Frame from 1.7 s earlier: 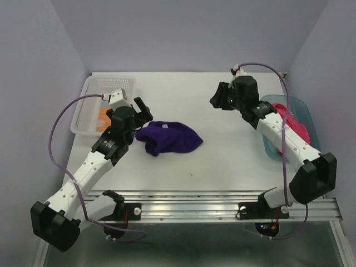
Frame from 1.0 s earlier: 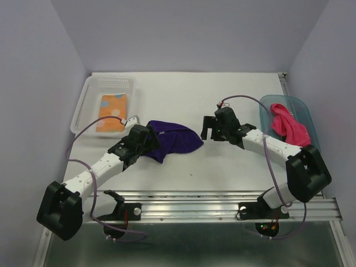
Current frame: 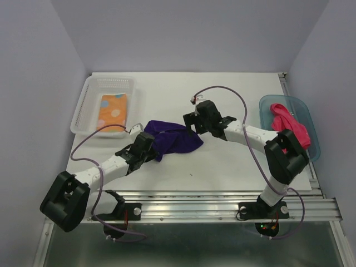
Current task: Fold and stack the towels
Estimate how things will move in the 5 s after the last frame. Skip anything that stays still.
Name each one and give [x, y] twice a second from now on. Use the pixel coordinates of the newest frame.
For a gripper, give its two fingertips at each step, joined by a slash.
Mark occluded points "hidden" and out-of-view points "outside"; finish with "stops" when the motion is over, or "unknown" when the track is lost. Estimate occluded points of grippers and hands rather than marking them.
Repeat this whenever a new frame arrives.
purple towel: [170, 139] [170, 137] [171, 136] [176, 129] [197, 121] [222, 144] [205, 152] [191, 155] [191, 156] [191, 156] [189, 148]
robot's left gripper: [155, 152]/[155, 152] [154, 151]/[154, 151] [152, 152]/[152, 152] [147, 127]/[147, 127] [152, 119]/[154, 119] [148, 132]/[164, 128] [149, 139]/[165, 134] [156, 160]/[170, 156] [165, 172]/[171, 170] [168, 171]/[168, 171] [168, 165]/[168, 165]
robot's right gripper: [187, 131]/[203, 124] [184, 136]/[196, 126] [183, 125]/[183, 125] [194, 105]/[194, 105] [230, 99]/[230, 99] [223, 120]/[223, 120] [183, 157]/[185, 156] [192, 144]/[204, 140] [190, 131]/[200, 128] [177, 142]/[185, 138] [180, 137]/[180, 137]

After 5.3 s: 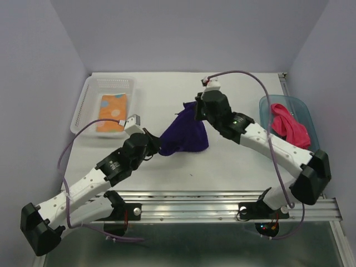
purple towel: [185, 132] [185, 127] [188, 158] [186, 168] [185, 169] [186, 170] [188, 172] [189, 173] [189, 174] [189, 174] [187, 168]
robot's left gripper: [161, 140]/[161, 140] [155, 123]/[155, 123] [166, 158]/[166, 158] [161, 173]/[175, 172] [163, 164]/[179, 162] [170, 159]/[187, 159] [182, 155]/[199, 158] [198, 163]/[214, 170] [207, 170]/[219, 177] [209, 173]/[216, 177] [207, 163]/[207, 163]
robot's right gripper: [195, 106]/[195, 106] [204, 103]/[204, 103] [210, 152]/[211, 152] [216, 174]/[226, 176] [214, 160]/[225, 162] [214, 166]/[222, 168] [217, 174]/[224, 176] [221, 174]/[221, 174] [216, 173]/[216, 173] [215, 173]/[215, 173] [220, 171]/[220, 171]

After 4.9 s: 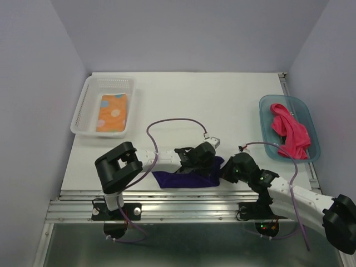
purple towel: [189, 173] [184, 154] [193, 123] [196, 134] [198, 123] [197, 128] [202, 132] [204, 133] [204, 133] [201, 142] [193, 153]
robot's left gripper: [210, 171]/[210, 171] [180, 130]/[180, 130] [135, 106]/[135, 106] [119, 110]/[119, 110] [125, 104]/[125, 104] [112, 102]/[112, 102] [144, 98]/[159, 93] [159, 98]/[178, 95] [158, 137]/[175, 133] [165, 128]/[181, 124] [162, 130]/[178, 127]
robot's right gripper: [216, 173]/[216, 173] [226, 141]/[227, 141] [246, 110]/[247, 110] [274, 108]/[275, 109] [269, 110]/[269, 111] [278, 110]/[278, 110] [258, 115]/[259, 116] [232, 108]/[251, 113] [221, 130]/[239, 135] [210, 146]/[227, 149] [179, 184]/[195, 178]

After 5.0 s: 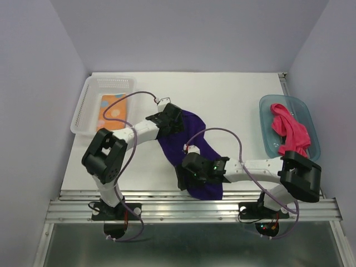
purple towel: [192, 153] [193, 154] [194, 155] [198, 156] [202, 157] stops
robot's left gripper: [163, 131]/[179, 128] [147, 130]/[164, 124] [144, 133]/[161, 126] [155, 128]/[171, 124] [161, 126]/[176, 124] [171, 124]/[179, 124] [175, 124]/[175, 124] stops
robot's right gripper: [178, 185]/[195, 179] [179, 137]/[196, 135] [179, 132]/[194, 131] [200, 143]/[216, 147] [204, 134]/[222, 138] [209, 131]/[227, 135] [207, 124]/[224, 127] [209, 121]/[225, 122] [216, 122]/[233, 124] [231, 122]/[248, 124] [223, 118]/[237, 119]

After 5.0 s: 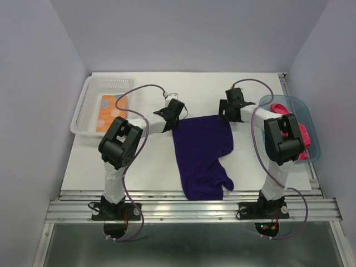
purple towel: [202, 155] [202, 154] [201, 151] [201, 147] [196, 130] [194, 107] [193, 124] [195, 134] [192, 126] [190, 120] [190, 124]
robot's left gripper: [173, 123]/[173, 123] [173, 123]/[173, 123] [173, 123]/[173, 123] [171, 116]/[171, 116] [161, 77]/[161, 77] [149, 67]/[149, 67] [133, 93]/[133, 93] [144, 77]/[144, 77] [162, 72]/[162, 72] [166, 65]/[166, 65] [161, 81]/[161, 81]
robot's right gripper: [222, 118]/[237, 119] [224, 117]/[233, 117] [224, 116]/[230, 116] [224, 113]/[224, 113] [229, 81]/[229, 81] [245, 61]/[245, 61] [264, 74]/[264, 74] [247, 71]/[247, 71] [224, 74]/[224, 74] [220, 74]/[220, 74] [218, 80]/[218, 80]

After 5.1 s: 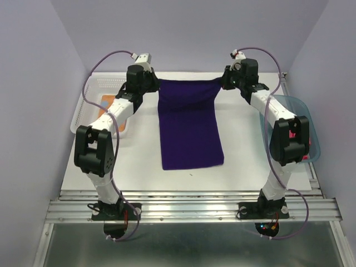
purple towel: [190, 125] [190, 132] [191, 139] [191, 140] [191, 141] [191, 142] stops
robot's left gripper: [160, 81]/[160, 81] [158, 95]/[158, 95] [159, 111]/[159, 111] [162, 126]/[162, 126] [164, 140]/[164, 140] [163, 148]/[163, 148] [164, 155]/[165, 154] [156, 162]/[169, 158] [153, 152]/[168, 147] [152, 146]/[167, 140] [148, 148]/[164, 142]
robot's right gripper: [218, 81]/[218, 81] [219, 94]/[219, 94] [221, 109]/[221, 109] [221, 122]/[221, 122] [219, 135]/[219, 135] [221, 143]/[221, 144] [220, 150]/[223, 151] [224, 156]/[233, 160] [210, 145]/[225, 149] [184, 150]/[199, 148] [185, 166]/[201, 164]

